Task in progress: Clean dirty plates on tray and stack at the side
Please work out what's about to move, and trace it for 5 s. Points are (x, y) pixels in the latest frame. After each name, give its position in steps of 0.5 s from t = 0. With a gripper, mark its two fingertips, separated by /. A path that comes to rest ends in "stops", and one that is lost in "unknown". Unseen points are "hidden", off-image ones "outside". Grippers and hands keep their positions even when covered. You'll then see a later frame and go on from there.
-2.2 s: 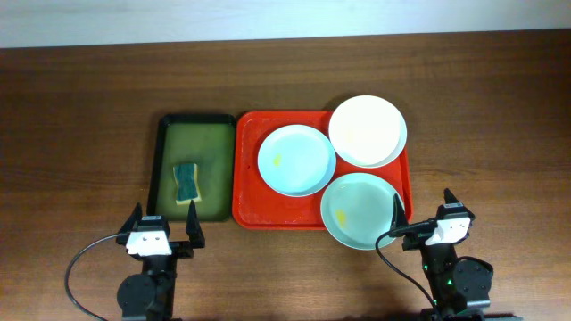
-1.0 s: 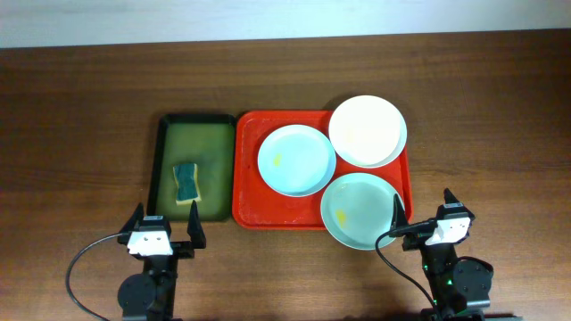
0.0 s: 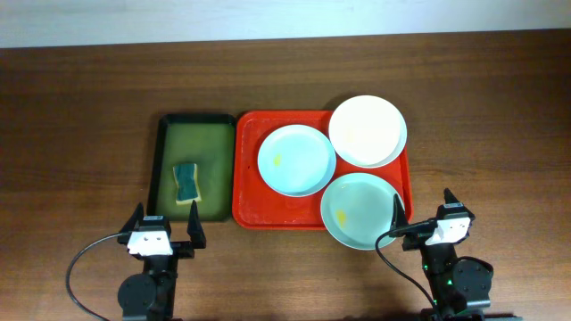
robot's left gripper: (143, 204)/(191, 202) (143, 204)/(191, 202) (143, 204)/(191, 202) (143, 204)/(191, 202) (143, 204)/(191, 202) (125, 206)/(178, 198) (172, 169)/(187, 165) (187, 172)/(199, 170) (186, 148)/(191, 147) (176, 149)/(183, 147) (182, 156)/(191, 154)
robot's right gripper: (397, 196)/(444, 191) (397, 196)/(444, 191) (397, 196)/(444, 191) (397, 196)/(444, 191) (397, 196)/(444, 191) (397, 196)/(444, 190) (397, 196)/(444, 191) (389, 199)/(433, 189) (395, 178)/(442, 175) (344, 149)/(360, 150) (333, 165)/(337, 165)

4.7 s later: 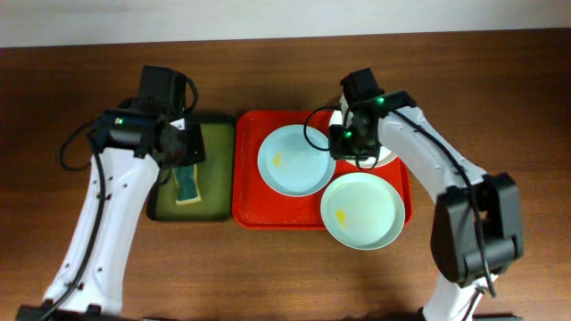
green and yellow sponge: (186, 183) (186, 183) (186, 183) (186, 183) (187, 183) (187, 184) (177, 143) (172, 117) stops
robot's left gripper: (179, 153)/(187, 151) (180, 157)/(190, 155) (180, 172)/(194, 170) (172, 171)/(188, 167) (176, 175)/(194, 171) (182, 187)/(194, 184) (186, 156)/(186, 156) (170, 121)/(170, 121) stops
robot's right gripper: (333, 154)/(343, 155) (326, 168)/(331, 168) (322, 165)/(330, 165) (322, 162)/(327, 163) (324, 162)/(325, 162) (325, 162)/(325, 162) (314, 163)/(338, 164) (317, 166)/(337, 166) (321, 162)/(327, 162) stops

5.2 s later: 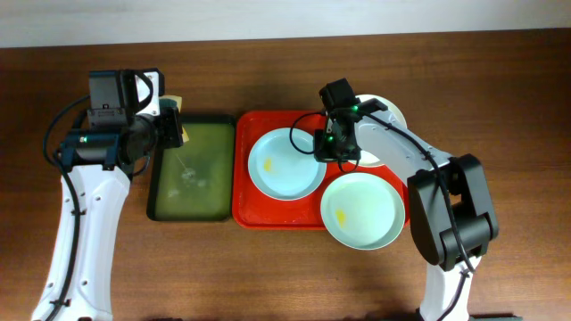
green and yellow sponge: (174, 119) (174, 119) (174, 119) (179, 138) (255, 143) (260, 160) (270, 157) (268, 172) (258, 161) (287, 178) (202, 147)
robot's left gripper: (171, 123)/(171, 123) (171, 123)/(171, 123) (171, 123)/(171, 123) (178, 137)/(178, 137) (259, 144)/(259, 144) (265, 160)/(265, 160) (261, 145)/(261, 145) (273, 172)/(273, 172) (259, 162)/(259, 162) (289, 178)/(289, 178) (204, 147)/(204, 147)
robot's right gripper: (322, 157)/(325, 157) (323, 158)/(325, 158) (321, 159)/(325, 159) (319, 163)/(319, 163) (316, 165)/(316, 165) (316, 166)/(317, 166) (316, 166)/(316, 166) (317, 166)/(317, 166) (316, 166)/(317, 166) (316, 166)/(317, 166) (305, 166)/(327, 167)

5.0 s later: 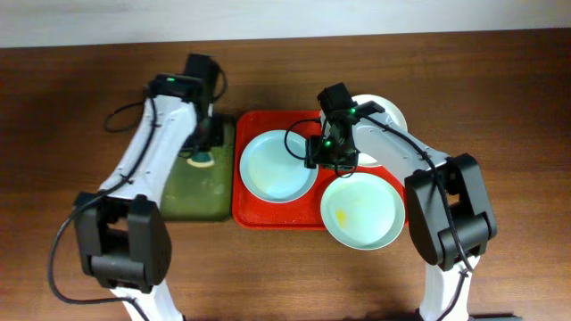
green and yellow sponge: (202, 147) (201, 178) stops
light blue plate: (278, 166) (278, 166) (277, 166) (279, 165) (244, 134) (183, 86) (182, 71) (294, 80) (398, 117) (450, 158) (451, 158)
robot's left gripper: (204, 147)/(204, 147) (187, 176)/(213, 174) (68, 126)/(108, 96) stops
robot's right gripper: (305, 166)/(327, 167) (305, 166)/(327, 167) (311, 167)/(317, 167) (315, 165)/(315, 165) (301, 127)/(301, 127) (225, 69)/(226, 69) (190, 63)/(190, 63) (265, 110)/(265, 110) (510, 163)/(510, 163) (469, 174)/(488, 183) (389, 208)/(403, 210)

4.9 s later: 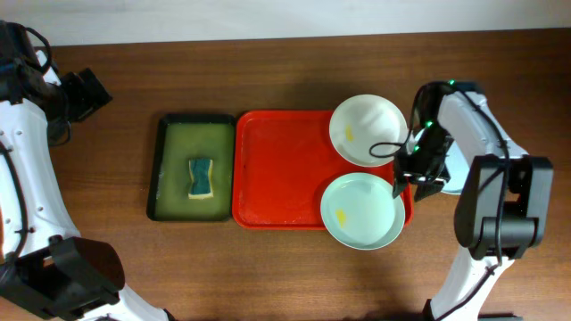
light green plate: (362, 211) (355, 210) (280, 175) (283, 175) (284, 176) (284, 176) (284, 176) (290, 179) (300, 179) stops
robot's left gripper: (67, 127)/(107, 97) (67, 127)/(107, 97) (67, 127)/(107, 97) (67, 127)/(106, 97) (67, 127)/(106, 97) (67, 127)/(106, 97) (67, 127)/(106, 97) (67, 127)/(106, 97) (93, 143)/(131, 113) (169, 141)/(201, 139) (192, 174)/(205, 173)
robot's right gripper: (394, 198)/(413, 200) (394, 213)/(395, 213) (317, 187)/(317, 187) (320, 128)/(347, 127) (318, 162)/(319, 162) (333, 166)/(339, 165) (325, 169)/(337, 168) (326, 179)/(332, 179) (337, 178)/(348, 179) (339, 189)/(339, 189) (338, 188)/(339, 188)

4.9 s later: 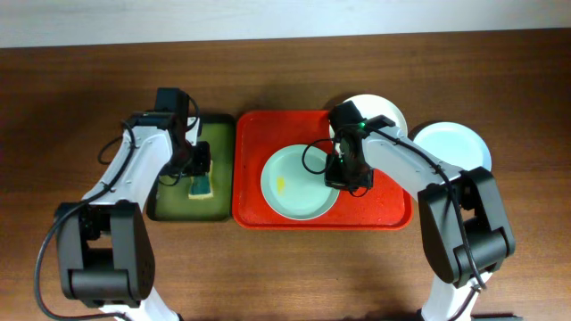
green and yellow sponge: (201, 178) (201, 178) (177, 126) (191, 138) (212, 142) (243, 144) (256, 150) (262, 160) (265, 167) (283, 166) (268, 172)
light green plate: (301, 182) (301, 182) (301, 182) (297, 181) (294, 179) (294, 175) stops
robot's left gripper: (192, 172)/(203, 171) (197, 181)/(208, 179) (174, 127)/(174, 127) (190, 138)/(190, 138) (195, 137)/(195, 137) (251, 144)/(251, 144) (258, 150)/(258, 150) (266, 162)/(266, 162) (269, 166)/(269, 166) (287, 166)/(287, 166) (270, 171)/(270, 171)
robot's right gripper: (338, 188)/(339, 188) (338, 187)/(339, 188) (326, 188)/(347, 192) (333, 186)/(333, 186) (333, 185)/(333, 185) (332, 178)/(334, 179) (325, 179)/(326, 179) (327, 178)/(327, 178) stops

